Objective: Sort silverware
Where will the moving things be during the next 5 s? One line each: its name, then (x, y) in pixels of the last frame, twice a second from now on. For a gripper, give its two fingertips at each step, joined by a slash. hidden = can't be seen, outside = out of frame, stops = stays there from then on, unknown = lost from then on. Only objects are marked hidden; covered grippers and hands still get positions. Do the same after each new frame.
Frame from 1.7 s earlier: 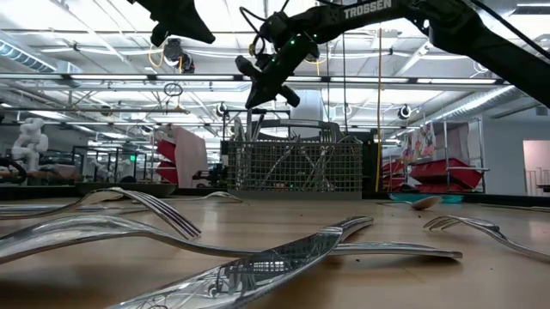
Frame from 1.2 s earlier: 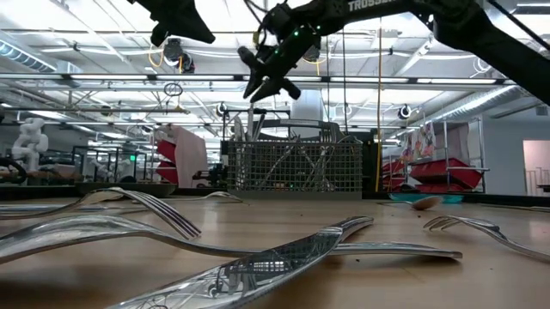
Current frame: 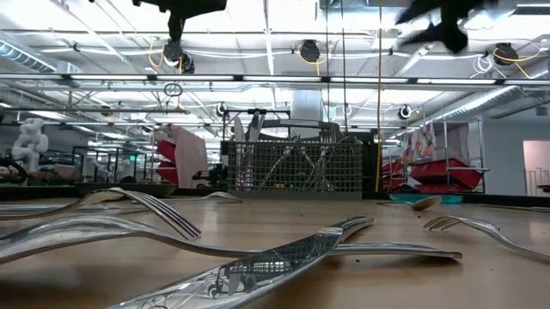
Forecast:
silver spoon: (412, 203) (412, 203) (412, 203) (413, 203) (404, 156) (360, 81) (310, 92) (294, 126) (288, 140) (281, 154) (279, 160)
robot's left gripper: (225, 5)/(225, 1) outside (223, 2)/outside (223, 0)/outside (223, 0)/outside outside outside outside outside outside outside
robot's right gripper: (390, 29)/(397, 46) (402, 150)/(418, 163) (398, 180)/(416, 183) (414, 216)/(429, 216) (403, 173)/(403, 173) (373, 73)/(373, 73) (326, 84)/(326, 84) (305, 117)/(305, 117) (301, 126)/(301, 126) (295, 142)/(295, 142) (297, 137)/(290, 129)

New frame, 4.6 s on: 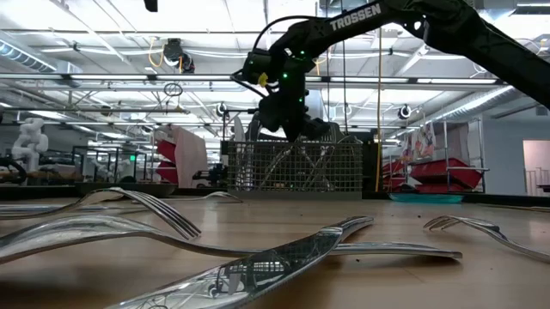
robot's right gripper: (295, 143)/(293, 141) (295, 131)/(287, 121) (323, 82)/(329, 75) (418, 102)/(433, 98) (511, 167)/(545, 157) (516, 180)/(538, 171) outside outside (533, 203)/(533, 203) (519, 191)/(519, 191) (500, 193)/(500, 193)

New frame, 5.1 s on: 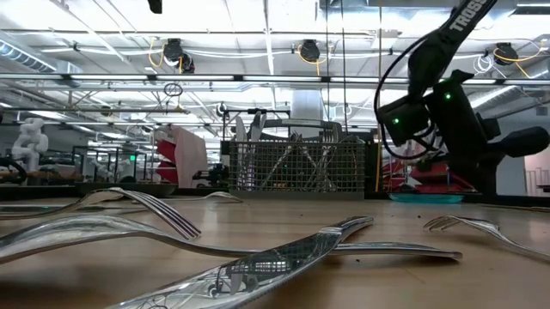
silver table knife: (521, 208) (521, 208) (517, 208) (512, 209) (512, 209) (471, 207) (438, 207) (404, 206) (371, 206) stops
robot's left gripper: outside outside outside outside outside outside outside (239, 38)/(239, 34) (267, 37)/(267, 32) (279, 92)/(281, 86) (280, 92)/(282, 85)
robot's right gripper: (497, 196)/(497, 196) (530, 199)/(530, 199) (474, 206)/(474, 206) (428, 152)/(428, 152) (505, 200)/(505, 200) (464, 212)/(464, 212) (329, 182)/(329, 182) (382, 120)/(382, 120) (451, 169)/(451, 169) (419, 201)/(419, 201) (430, 189)/(430, 189)

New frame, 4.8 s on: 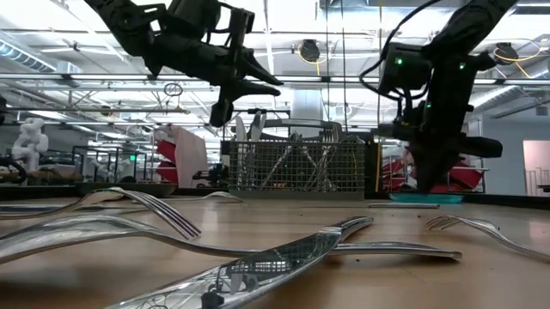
silver table knife: (373, 206) (369, 205) (364, 205) (359, 204) (352, 204) (345, 204) (340, 204) stops
robot's left gripper: (280, 92)/(282, 85) (280, 92)/(282, 85) (279, 97)/(281, 90) (273, 139)/(278, 130) (279, 182)/(292, 161) (258, 204)/(275, 186) (273, 211)/(290, 193) (280, 208)/(296, 189) (269, 213)/(286, 195) (262, 218)/(281, 199) (275, 220)/(290, 202)
robot's right gripper: (422, 192)/(422, 192) (431, 190)/(431, 190) (432, 207)/(432, 207) (422, 208)/(422, 208) (411, 206)/(411, 206) (405, 204)/(405, 204) (402, 203)/(402, 203) (396, 203)/(396, 203) (397, 207)/(397, 207) (394, 206)/(394, 206) (390, 205)/(390, 205)

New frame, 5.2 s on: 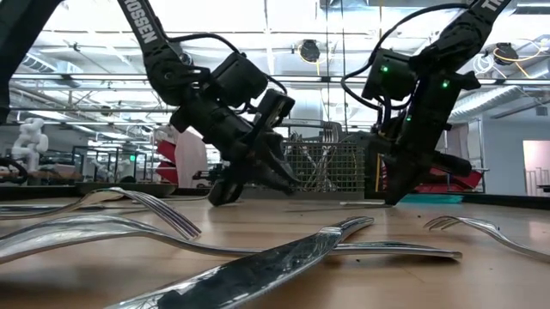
silver table knife: (339, 203) (338, 204) (337, 205) (337, 205) (331, 206) (326, 207) (327, 207) (329, 207) (319, 206) (311, 206) (311, 206)
robot's left gripper: (285, 212)/(289, 206) (279, 207)/(282, 203) (273, 218)/(289, 198) (271, 225)/(288, 205) (272, 228)/(289, 208) (260, 239)/(278, 222) (266, 244)/(285, 226) (276, 236)/(284, 230) (258, 204)/(264, 199) (251, 207)/(264, 191) (246, 234)/(258, 220)
robot's right gripper: (389, 204)/(389, 204) (390, 209)/(390, 209) (385, 209)/(385, 209) (384, 209)/(384, 209) (374, 205)/(374, 205) (373, 205)/(373, 205) (372, 204)/(372, 204) (374, 204)/(374, 204) (385, 209)/(385, 209) stops

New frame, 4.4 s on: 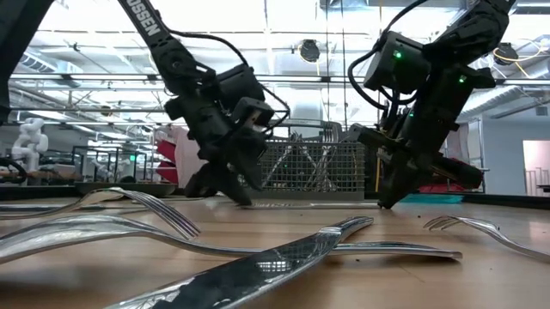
silver table knife: (311, 206) (311, 206) (311, 206) (310, 206) (308, 207) (308, 207) (306, 207) (301, 205) (296, 205) stops
robot's left gripper: (247, 207)/(259, 192) (246, 233)/(259, 218) (263, 227)/(263, 226) (258, 181)/(258, 181) (253, 115)/(253, 115) (240, 116)/(245, 110) (224, 127)/(235, 115) (219, 151)/(232, 139) (214, 172)/(228, 160) (209, 190)/(223, 180) (217, 211)/(231, 201)
robot's right gripper: (387, 209)/(387, 209) (385, 208)/(385, 208) (382, 206)/(382, 206) (380, 203)/(380, 203) (366, 168)/(366, 168) (385, 182)/(385, 182) (379, 202)/(379, 202) (378, 206)/(378, 206) (371, 209)/(371, 209) stops

